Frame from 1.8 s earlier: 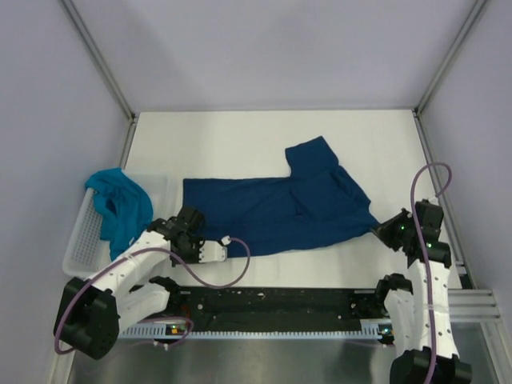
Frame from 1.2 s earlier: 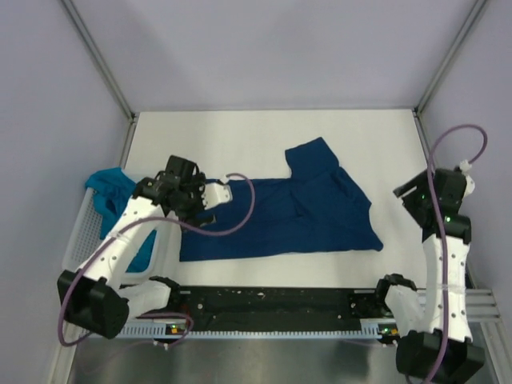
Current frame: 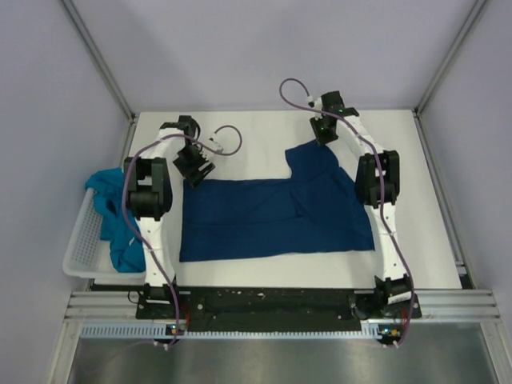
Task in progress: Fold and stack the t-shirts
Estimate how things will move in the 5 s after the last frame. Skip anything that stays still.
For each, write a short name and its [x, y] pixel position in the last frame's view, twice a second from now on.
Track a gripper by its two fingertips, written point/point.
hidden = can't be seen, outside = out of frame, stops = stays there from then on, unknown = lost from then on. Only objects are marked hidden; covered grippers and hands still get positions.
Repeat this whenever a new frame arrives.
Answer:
navy blue printed t-shirt: [282, 214] [282, 215] [280, 220] [278, 225] stops
robot's left gripper: [185, 176]/[196, 188] [191, 184]/[191, 184] [186, 183]/[186, 183] [182, 194]/[182, 194] [182, 218]/[182, 218] [177, 213]/[182, 225] [186, 202]/[189, 212] [186, 217]/[188, 221] [185, 217]/[186, 221] stops
robot's right gripper: [317, 146]/[322, 144] [318, 156]/[319, 156] [335, 165]/[336, 165] [354, 199]/[354, 199] [350, 219]/[350, 219] [351, 232]/[362, 222] [322, 200]/[331, 196] [321, 202]/[333, 199] [323, 204]/[324, 204] [309, 237]/[310, 237] [304, 236]/[312, 233]

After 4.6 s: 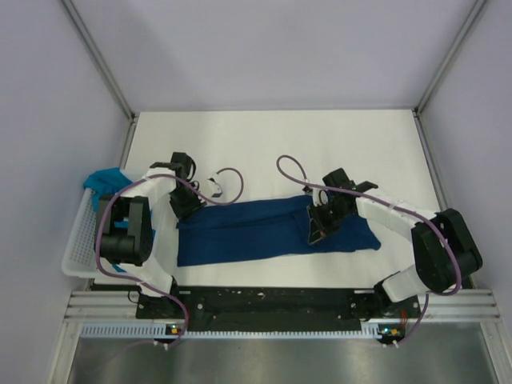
navy blue printed t-shirt: [278, 229] [278, 229] [280, 226] [285, 216] [288, 210] [285, 207] [291, 203] [294, 202] stops
robot's left gripper: [184, 216]/[186, 220] [181, 209]/[186, 220] [186, 207]/[189, 212] [186, 229]/[189, 234] [188, 213]/[191, 220] [198, 211]/[200, 215] [229, 248]/[228, 257] [233, 234]/[232, 251] [235, 253]/[230, 269] [235, 250]/[230, 264] [232, 260]/[232, 260]
robot's right gripper: [309, 242]/[310, 242] [317, 210]/[328, 209] [343, 198]/[344, 199] [338, 159]/[346, 162] [370, 156]/[384, 160] [372, 190]/[374, 191] [336, 132]/[346, 136] [366, 118]/[388, 122] [289, 256]/[286, 230] [279, 289]/[273, 276] [277, 284]/[276, 283]

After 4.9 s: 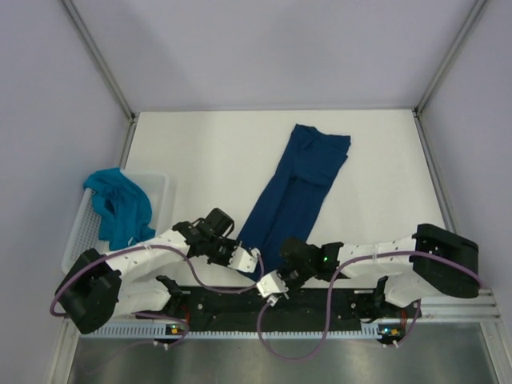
navy blue printed t-shirt: [294, 202] [299, 192] [302, 184] [302, 180] [302, 180] [302, 180] [302, 180] [302, 180] [303, 180] [301, 183] [295, 190]
robot's left gripper: [232, 259]/[232, 260] [240, 244]/[240, 244] [263, 192]/[263, 192] [271, 181]/[271, 181] [269, 154]/[274, 163] [263, 164]/[265, 173] [261, 204]/[258, 217] [260, 204]/[257, 216] [256, 210]/[256, 212] [253, 213]/[253, 213] [243, 218]/[243, 218]
robot's right gripper: [277, 285]/[275, 282] [284, 253]/[284, 252] [311, 207]/[311, 206] [318, 194]/[319, 193] [329, 179]/[334, 173] [311, 201]/[316, 187] [307, 244]/[307, 229] [305, 233]/[305, 232] [305, 233]/[305, 232] [311, 233]/[311, 232] [312, 234]/[312, 233]

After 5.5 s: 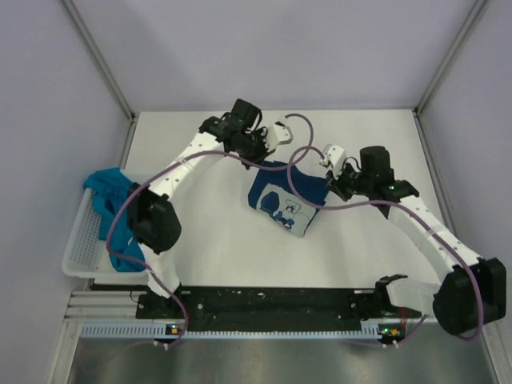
navy blue printed t-shirt: [289, 197] [293, 194] [294, 190] [294, 190] [294, 190] [294, 189] [293, 189] [296, 187] [317, 178] [356, 161] [380, 153]
robot's left gripper: [260, 164]/[260, 164] [271, 160]/[271, 160] [264, 150]/[271, 160] [269, 162]/[269, 162] [266, 193]/[266, 193] [255, 195]/[260, 200] [253, 198]/[256, 202] [257, 213]/[257, 213] [241, 201]/[247, 209] [223, 195]/[230, 203] [219, 195]/[227, 202]
robot's right gripper: [327, 186]/[328, 185] [332, 178]/[332, 178] [332, 174]/[336, 171] [322, 160]/[323, 160] [320, 185]/[321, 185] [324, 170]/[332, 172] [319, 194]/[334, 200] [314, 192]/[316, 193] [337, 177]/[338, 177] [379, 157]/[380, 157] [409, 143]/[411, 143]

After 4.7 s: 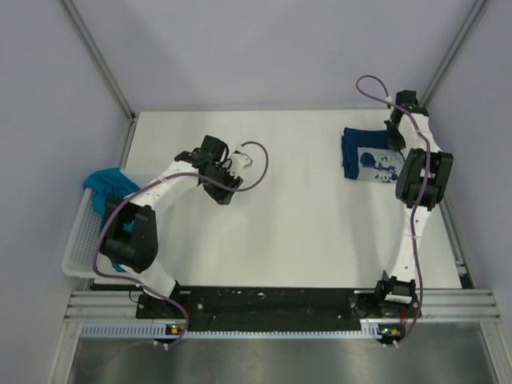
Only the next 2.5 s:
navy blue printed t-shirt: [374, 155] [383, 152] [388, 150] stops
robot's left gripper: [221, 195]/[229, 203] [219, 195]/[227, 203] [214, 194]/[222, 203] [187, 193]/[206, 203] [177, 192]/[203, 199] [173, 188]/[199, 193]
robot's right gripper: [395, 150]/[396, 150] [404, 143]/[424, 138] [402, 123]/[434, 121] [346, 193]/[373, 189] [347, 194]/[374, 193] [350, 186]/[378, 185]

